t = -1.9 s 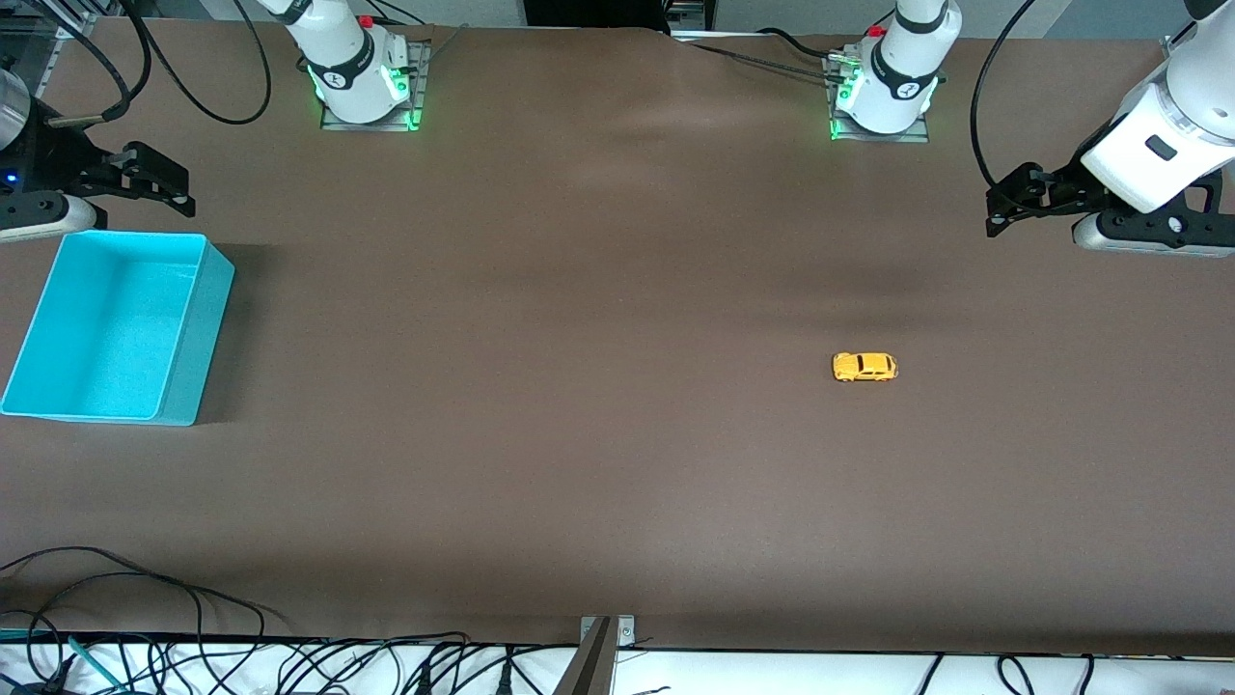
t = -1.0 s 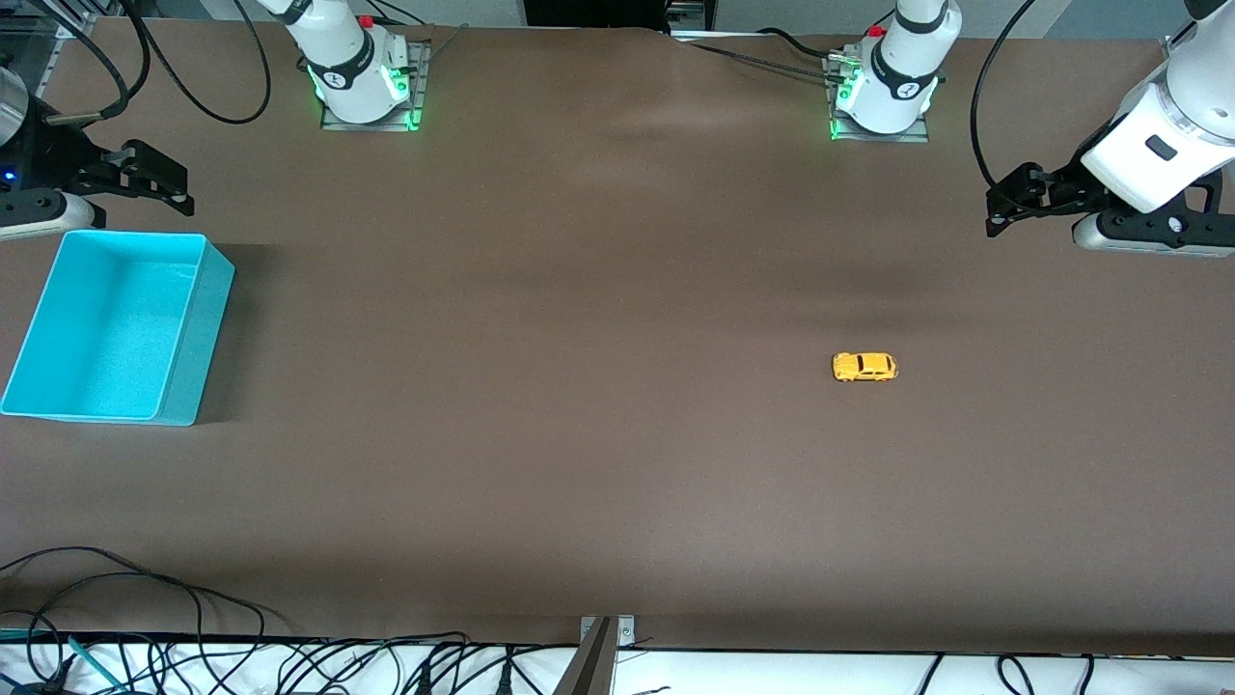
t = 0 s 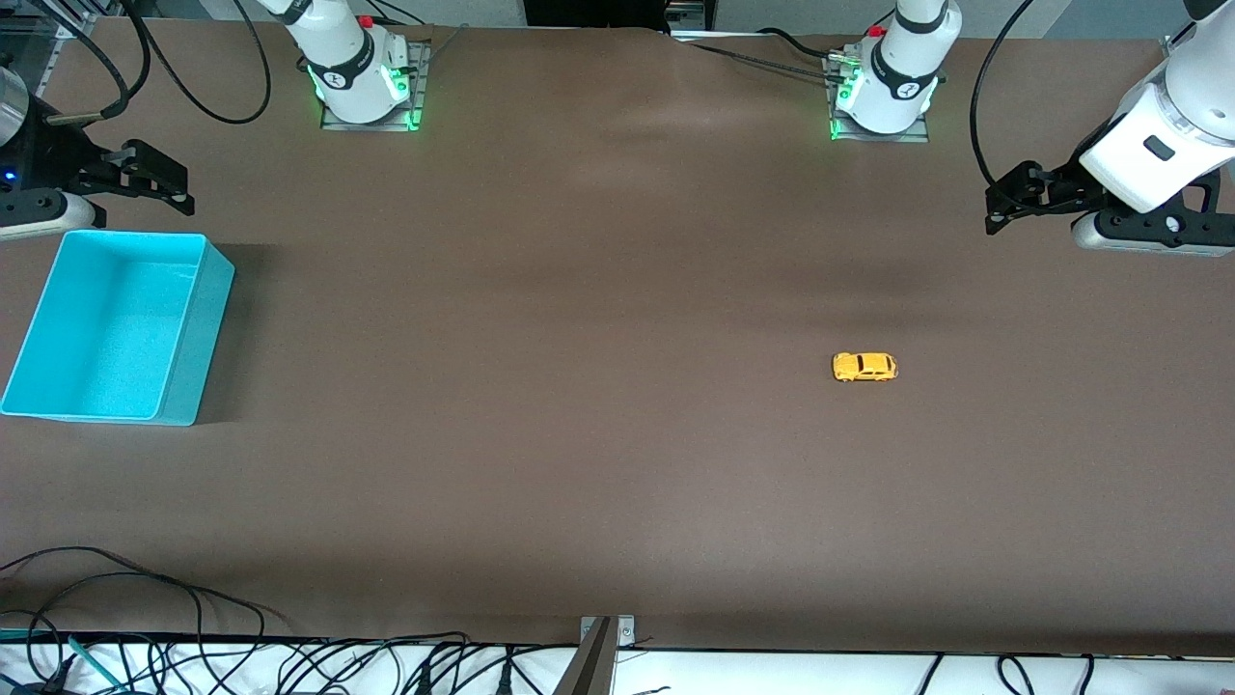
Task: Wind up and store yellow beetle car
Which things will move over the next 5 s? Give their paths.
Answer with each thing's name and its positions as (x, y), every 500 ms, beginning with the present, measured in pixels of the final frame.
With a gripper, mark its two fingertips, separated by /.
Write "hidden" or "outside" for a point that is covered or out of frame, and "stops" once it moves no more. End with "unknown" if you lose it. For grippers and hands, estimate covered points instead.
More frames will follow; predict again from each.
robot's left gripper: (992, 225)/(1070, 231) (992, 225)/(1070, 231) (992, 225)/(1070, 231) (992, 225)/(1070, 231) (992, 225)/(1070, 231) (991, 224)/(1069, 230) (990, 224)/(1069, 230) (982, 227)/(1055, 253) (962, 272)/(1010, 323) (880, 317)/(906, 368) (862, 324)/(877, 372)

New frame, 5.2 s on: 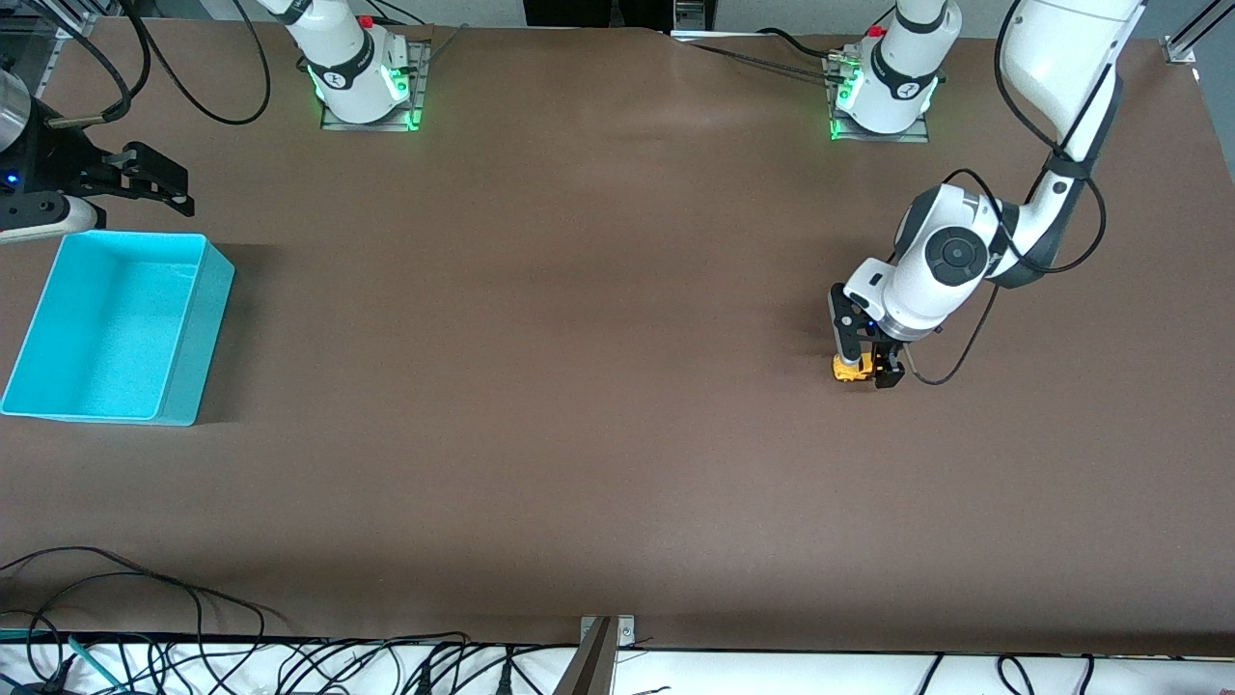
yellow beetle toy car: (864, 367) (864, 367) (863, 369) (863, 371) (874, 371) (893, 372) (917, 373) (950, 374) (982, 375) (998, 375) (949, 372)
robot's left gripper: (862, 330)/(872, 378) (861, 340)/(871, 386) (868, 360)/(872, 385) (868, 362)/(872, 385) (869, 362)/(872, 384) (881, 363)/(885, 385) (922, 363)/(927, 386) (955, 364)/(959, 387) (988, 365)/(991, 388) (1006, 366)/(1009, 389) (1012, 364)/(1018, 390)

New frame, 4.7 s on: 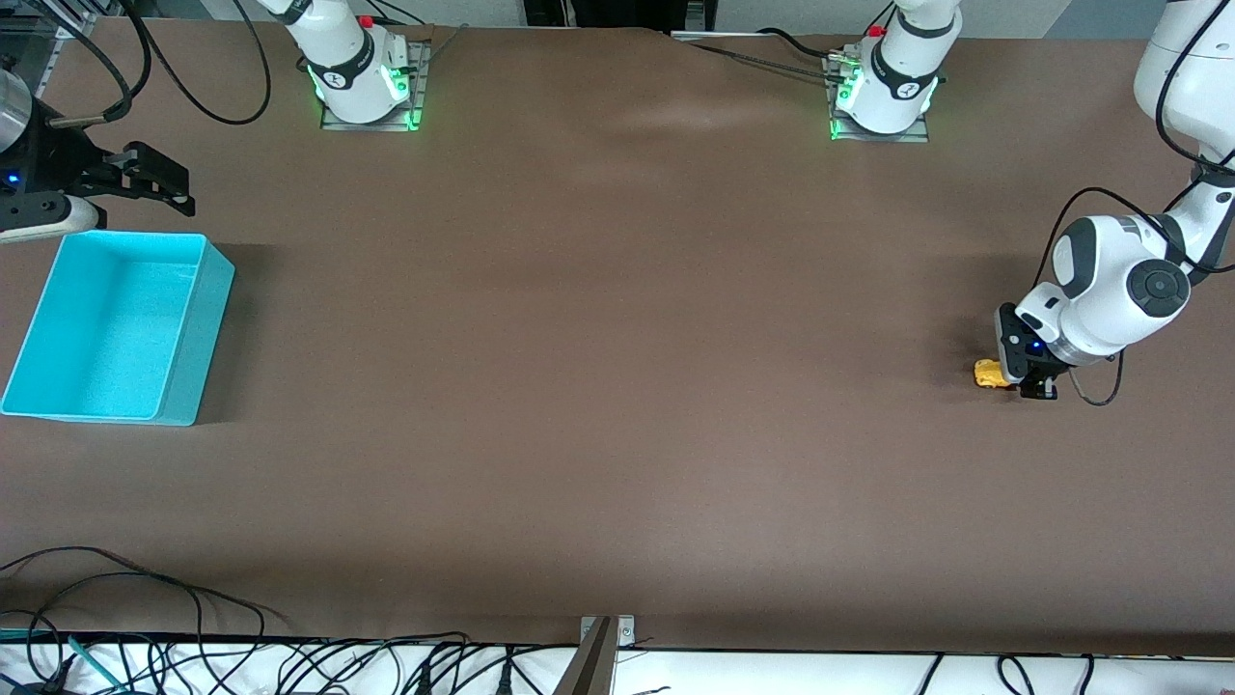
yellow beetle toy car: (1005, 375) (899, 370) (765, 366) (466, 362) (261, 363) stops
robot's left gripper: (1011, 366)/(1014, 389) (1027, 354)/(1037, 394) (1066, 349)/(1079, 404) (1099, 338)/(1117, 397) (1096, 311)/(1121, 373) (1035, 261)/(1074, 321) (948, 217)/(1006, 264) (984, 229)/(1053, 267) (1016, 244)/(1093, 266) (1014, 228)/(1089, 242) (1020, 229)/(1095, 238)
robot's right gripper: (107, 221)/(188, 208) (107, 221)/(188, 208) (107, 221)/(188, 208) (107, 221)/(188, 208) (130, 224)/(210, 209) (143, 229)/(221, 213) (158, 254)/(232, 238) (167, 273)/(239, 256) (182, 324)/(246, 295) (184, 350)/(232, 307) (207, 384)/(242, 338)

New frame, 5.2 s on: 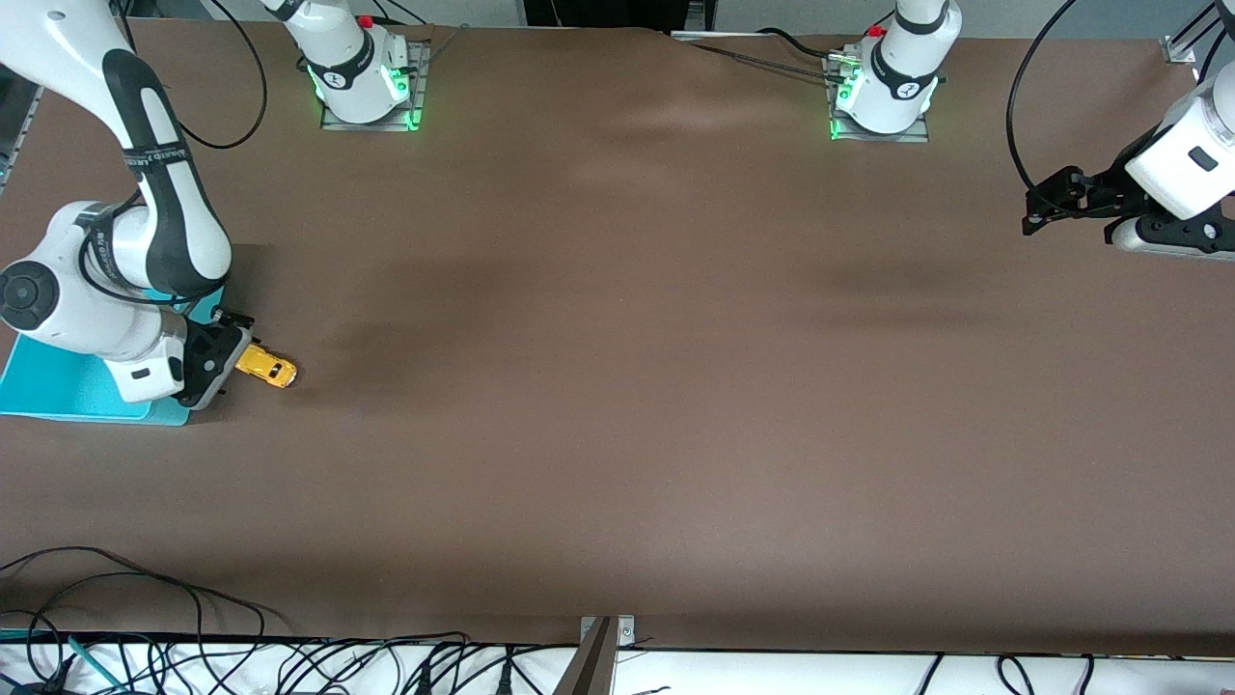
yellow beetle toy car: (266, 365) (266, 365) (266, 365) (266, 367) (266, 370) (253, 360) (238, 347) (191, 320) (140, 291) stops
robot's left gripper: (1028, 227)/(1103, 235) (1028, 225)/(1103, 234) (1029, 225)/(1103, 234) (1019, 233)/(1092, 242) (1025, 244)/(1100, 253) (1033, 244)/(1108, 252) (1047, 245)/(1123, 252) stops
robot's right gripper: (223, 389)/(254, 342) (237, 394)/(263, 347) (237, 393)/(261, 347) (246, 390)/(268, 347) (256, 381)/(266, 359) (257, 380)/(267, 358) (230, 363)/(240, 338) (192, 330)/(199, 303) (124, 298)/(126, 272) (107, 291)/(104, 268) (121, 299)/(117, 278)

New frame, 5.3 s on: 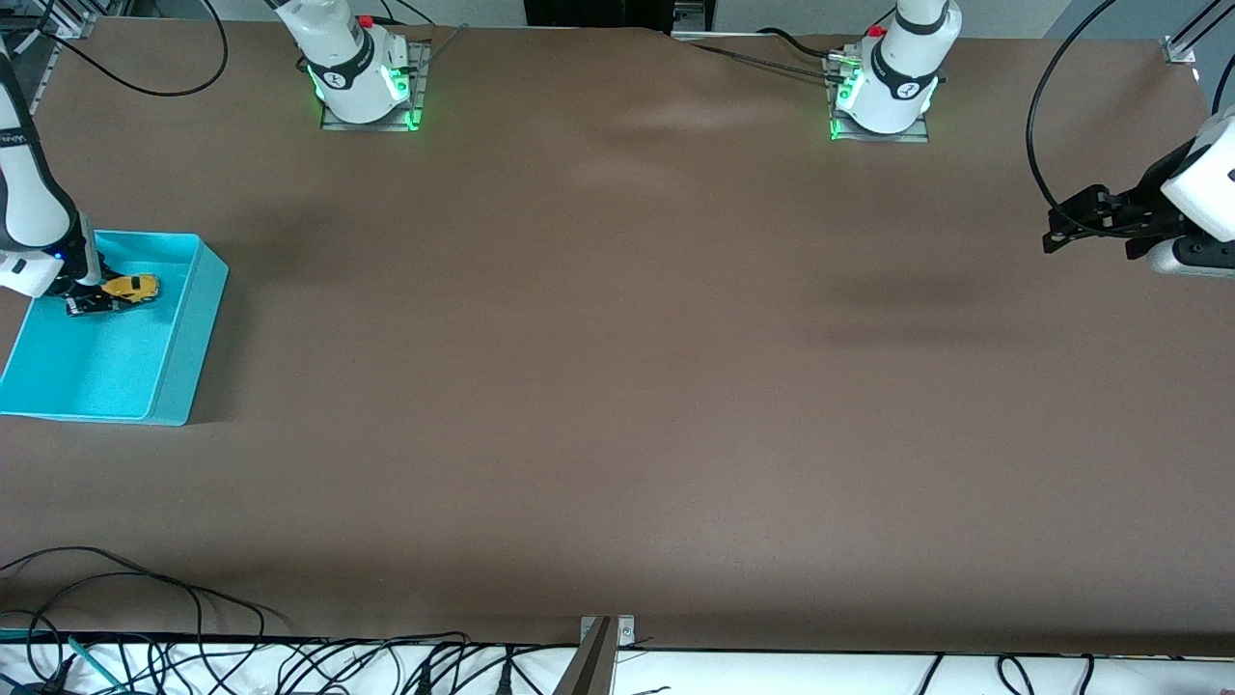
robot's right gripper: (126, 304)/(122, 283) (126, 313)/(120, 276) (110, 316)/(106, 270) (107, 318)/(115, 265) (121, 304)/(149, 248) (145, 284)/(200, 238) (135, 259)/(211, 237) (119, 235)/(199, 224) (110, 223)/(189, 218) (103, 220)/(182, 216) (100, 218)/(179, 215)

